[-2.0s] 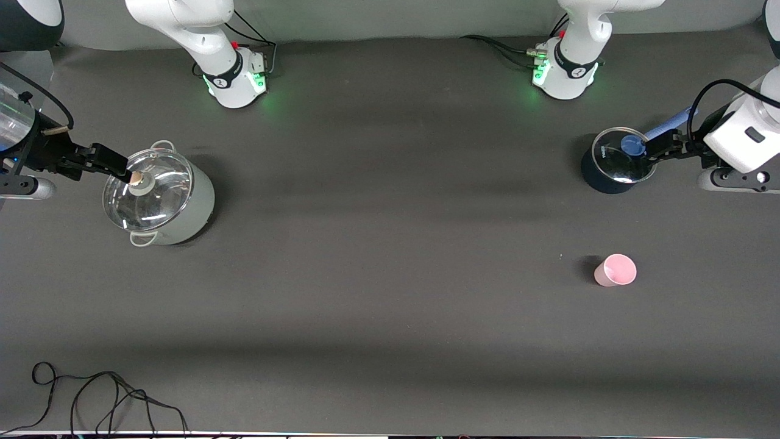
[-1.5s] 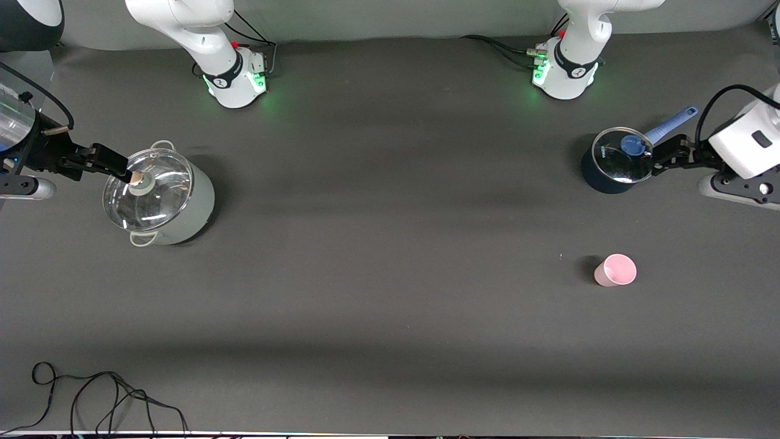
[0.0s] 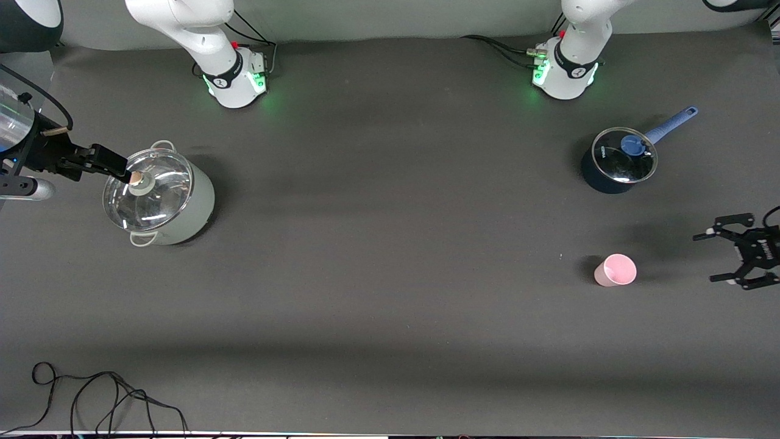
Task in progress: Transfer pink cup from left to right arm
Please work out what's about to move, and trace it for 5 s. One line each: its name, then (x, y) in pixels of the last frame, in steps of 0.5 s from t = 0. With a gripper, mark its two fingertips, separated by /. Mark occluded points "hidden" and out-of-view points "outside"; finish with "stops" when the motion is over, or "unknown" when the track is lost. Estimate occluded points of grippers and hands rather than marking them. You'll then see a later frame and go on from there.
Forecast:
pink cup: (615, 271) (615, 271) (615, 271) (615, 271) (615, 271) (616, 273) (607, 283) (567, 283) (472, 238) (416, 199) (387, 176)
robot's left gripper: (693, 241)/(709, 278) (654, 237)/(669, 271) (630, 241)/(648, 271) (609, 254)/(630, 283) (600, 260)/(621, 288) (597, 270)/(612, 290) (590, 279)/(605, 299) (547, 279)/(563, 301) (453, 238)/(470, 261) (395, 194)/(414, 218) (373, 175)/(392, 199)
robot's right gripper: (82, 177)/(128, 179) (82, 177)/(127, 179) (82, 177)/(127, 179) (82, 177)/(127, 179) (82, 177)/(128, 179) (82, 177)/(128, 179) (82, 177)/(128, 179) (82, 177)/(128, 179) (82, 176)/(127, 179) (103, 164)/(138, 179) (170, 132)/(189, 161)

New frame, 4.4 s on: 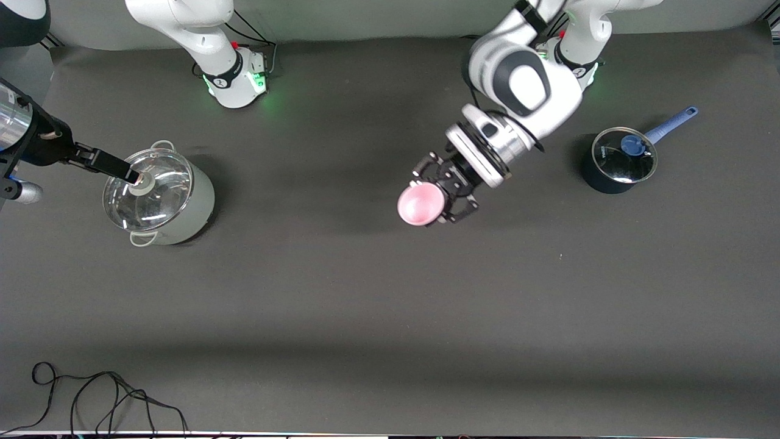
pink cup: (422, 204) (388, 176) (386, 181) (387, 182) (388, 184) (384, 182) (379, 183) (353, 190) (249, 180) (138, 172) (147, 202)
robot's left gripper: (403, 201)/(422, 224) (373, 175)/(393, 199) (371, 179)/(391, 203) (372, 182)/(392, 206) (373, 182)/(392, 206) (371, 180)/(390, 204) (373, 178)/(401, 210) (388, 194)/(418, 225) (421, 226)/(454, 253) (443, 247)/(479, 275) (462, 266)/(495, 299)
robot's right gripper: (98, 167)/(136, 179) (158, 137)/(178, 164) (255, 122)/(274, 159) (330, 134)/(354, 170) (357, 147)/(381, 181) (369, 163)/(377, 175) (372, 170)/(373, 172) (347, 181)/(348, 182) (237, 174)/(239, 175) (116, 166)/(118, 167) (131, 207)/(132, 207)

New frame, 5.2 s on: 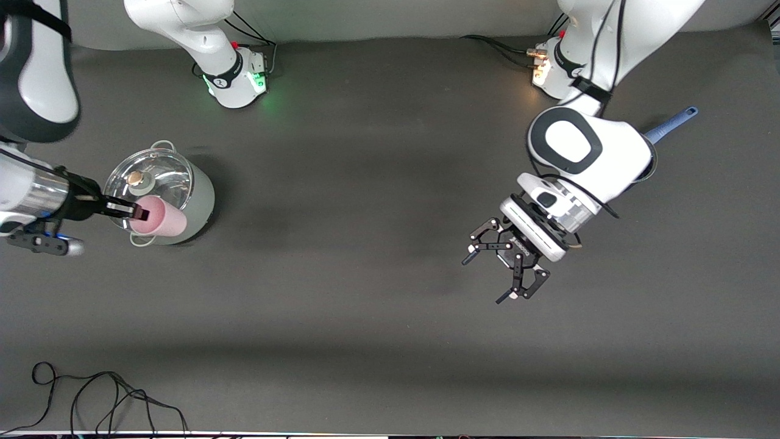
pink cup: (158, 217) (187, 232) (203, 241) (218, 249) stops
robot's left gripper: (464, 266)/(495, 302) (491, 244)/(516, 284) (548, 214)/(571, 250) (582, 196)/(616, 223) (616, 190)/(655, 214) (637, 189)/(681, 207) (646, 195)/(694, 203) (652, 196)/(703, 201) (662, 188)/(716, 191) (657, 186)/(709, 190) (654, 186)/(705, 191)
robot's right gripper: (145, 215)/(147, 216) (175, 230)/(176, 231) (200, 240)/(201, 240) (206, 247)/(208, 248) (203, 248)/(212, 250) (165, 227)/(195, 232) (102, 180)/(140, 183) (83, 170)/(124, 173) (84, 171)/(126, 174) (88, 178)/(133, 179) (88, 182)/(133, 183)

